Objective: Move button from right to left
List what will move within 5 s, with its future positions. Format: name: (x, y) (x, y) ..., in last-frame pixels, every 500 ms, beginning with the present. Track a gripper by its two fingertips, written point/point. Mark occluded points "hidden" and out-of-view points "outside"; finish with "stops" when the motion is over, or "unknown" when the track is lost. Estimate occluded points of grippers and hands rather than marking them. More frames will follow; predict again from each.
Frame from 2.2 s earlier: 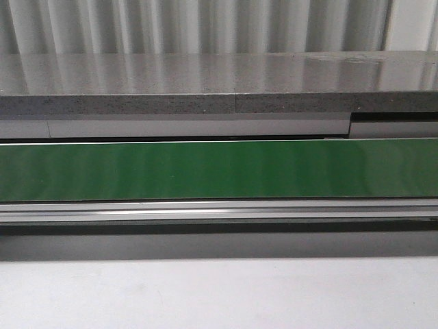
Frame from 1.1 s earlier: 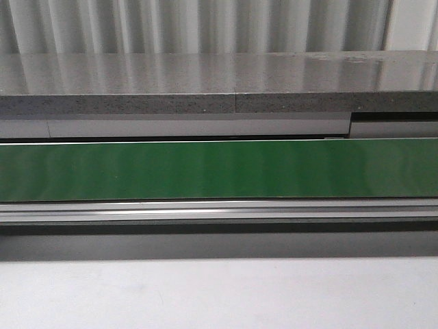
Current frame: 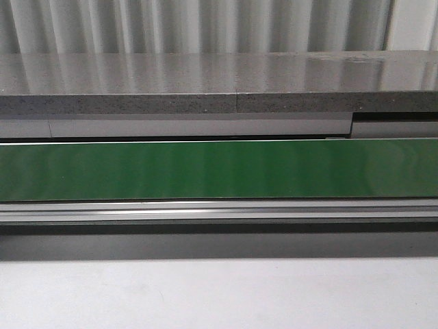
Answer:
yellow push button: hidden hidden hidden hidden hidden hidden hidden hidden (430, 147) (422, 154) (407, 157)

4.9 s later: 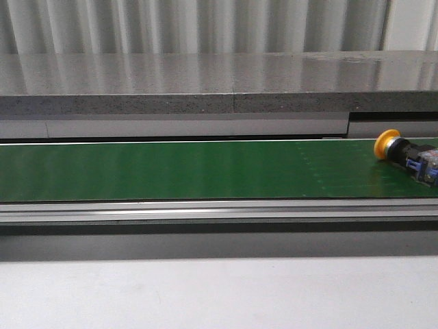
yellow push button: (412, 157) (388, 158) (366, 159) (342, 159) (317, 160) (294, 160) (268, 160) (242, 161) (217, 161) (192, 161) (166, 156)
robot's left gripper: outside outside outside outside outside outside (62, 104)/(120, 97) (161, 121)/(216, 105) (188, 150)/(246, 137) (184, 187)/(240, 180) (168, 184)/(198, 183)

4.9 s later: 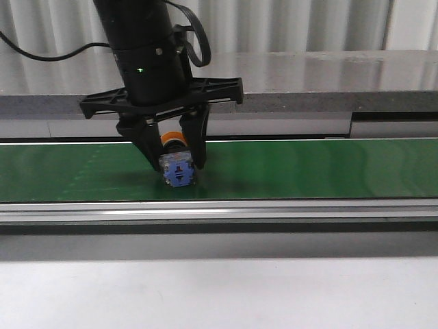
yellow push button: (177, 160) (99, 120) (31, 79) hidden hidden hidden hidden hidden hidden hidden hidden
robot's left gripper: (173, 187)/(204, 185) (111, 126)/(139, 130) outside outside outside outside outside outside outside outside outside

